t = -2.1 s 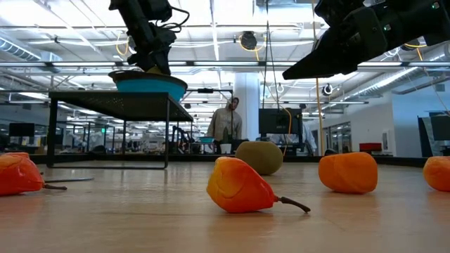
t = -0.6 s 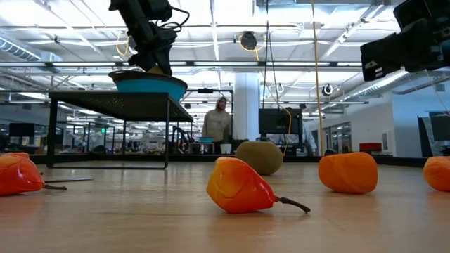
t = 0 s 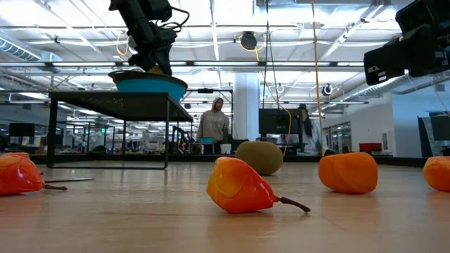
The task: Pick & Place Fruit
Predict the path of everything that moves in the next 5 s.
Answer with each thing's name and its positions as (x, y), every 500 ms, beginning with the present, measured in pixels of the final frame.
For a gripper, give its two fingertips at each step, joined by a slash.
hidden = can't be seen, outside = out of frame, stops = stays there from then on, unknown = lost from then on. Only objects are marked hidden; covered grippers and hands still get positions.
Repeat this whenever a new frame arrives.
robot's left gripper: (162, 82)/(170, 77) (165, 80)/(174, 77) (162, 82)/(172, 79) (165, 92)/(175, 90) (164, 93)/(176, 90) (157, 64)/(170, 58) (149, 43)/(157, 39) (150, 33)/(152, 31) (143, 28)/(143, 27) (116, 41)/(116, 40) (103, 56)/(103, 56)
robot's right gripper: (366, 58)/(366, 58) (366, 56)/(366, 56) (366, 56)/(366, 56) (366, 55)/(366, 55) (366, 56)/(366, 56) (366, 56)/(366, 56) (366, 56)/(366, 56) (374, 52)/(374, 52) (373, 47)/(373, 47) (345, 50)/(345, 50) (309, 60)/(309, 60)

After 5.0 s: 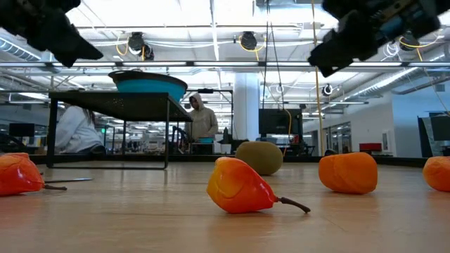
robot's left gripper: (103, 56)/(103, 56) (95, 64)/(94, 63) (94, 64)/(94, 64) (86, 47)/(84, 46) (52, 34)/(49, 33) (45, 31)/(42, 29) (45, 32)/(42, 30) (46, 32)/(42, 30) (48, 33)/(45, 32) (59, 44)/(57, 43) (59, 43)/(57, 43)
robot's right gripper: (309, 60)/(309, 60) (286, 76)/(286, 76) (279, 93)/(279, 93) (280, 96)/(279, 97) (277, 94)/(273, 97) (267, 102)/(266, 104) (267, 100)/(266, 102) (265, 93)/(267, 105) (258, 106)/(261, 115) (254, 121)/(259, 127) (247, 123)/(255, 131)

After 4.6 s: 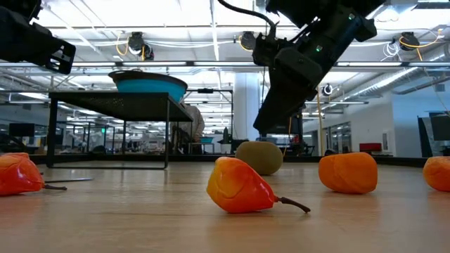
brown kiwi: (259, 158) (256, 158) (254, 158) (253, 158) (253, 158) (252, 157) (249, 139) (243, 112) hidden hidden hidden
robot's right gripper: (255, 124)/(261, 129) (246, 133)/(254, 138) (250, 169)/(257, 166) (250, 168)/(255, 163) (242, 162)/(249, 159) (251, 167)/(256, 165) (252, 166)/(255, 165) (254, 66)/(246, 79) outside outside outside

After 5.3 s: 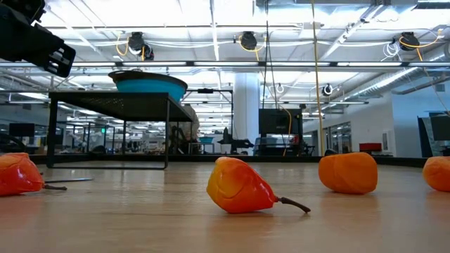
brown kiwi: hidden hidden hidden hidden hidden (267, 40) (240, 45) (225, 30) (225, 26) (221, 21) (218, 27)
robot's left gripper: (60, 43)/(57, 41) (60, 42)/(57, 41) (60, 42)/(57, 40) (69, 19)/(66, 17) (100, 9)/(99, 7) (136, 20)/(136, 19) (173, 14)/(172, 5) (205, 29)/(207, 8) (219, 28)/(224, 6) (225, 34)/(230, 11) (226, 31)/(230, 12)
robot's right gripper: outside outside outside outside (279, 36)/(287, 37) (261, 53)/(271, 51) (235, 61)/(246, 56) (220, 47)/(231, 43) (220, 45)/(232, 41) (215, 36)/(227, 33) (214, 37)/(226, 34)

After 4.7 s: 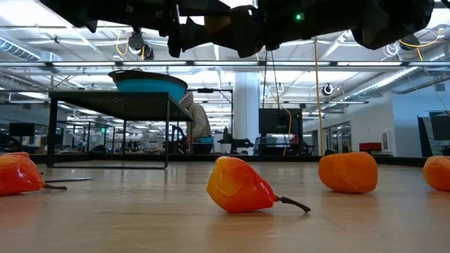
brown kiwi: (219, 20) (218, 32) (216, 44) (191, 46) (167, 49) (157, 61) (153, 69) (153, 62) hidden hidden hidden
robot's left gripper: (226, 33)/(230, 10) (226, 33)/(229, 19) (221, 44)/(226, 34) (191, 43)/(199, 38) (163, 46)/(171, 43) (157, 58)/(166, 56) (150, 71)/(160, 67) (148, 65)/(158, 62) (152, 79)/(162, 76) (150, 82)/(160, 80) (152, 80)/(164, 76)
robot's right gripper: (214, 37)/(226, 34) (213, 42)/(227, 39) (225, 70)/(239, 62) (231, 62)/(235, 59) (251, 36)/(251, 36) (321, 12)/(321, 12) (329, 14)/(329, 14) stops

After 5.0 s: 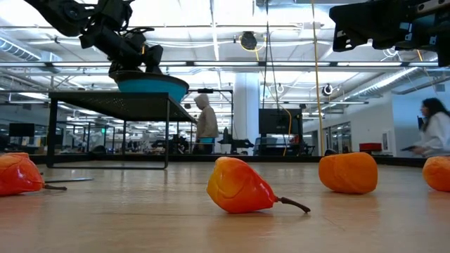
robot's left gripper: (152, 80)/(164, 76) (152, 77)/(165, 74) (152, 75)/(165, 71) (149, 64)/(161, 60) (150, 56)/(162, 54) (163, 69)/(172, 68) (155, 77)/(164, 76) (156, 77)/(164, 76) (158, 81)/(166, 80) (158, 85)/(166, 84) (154, 64)/(162, 62)

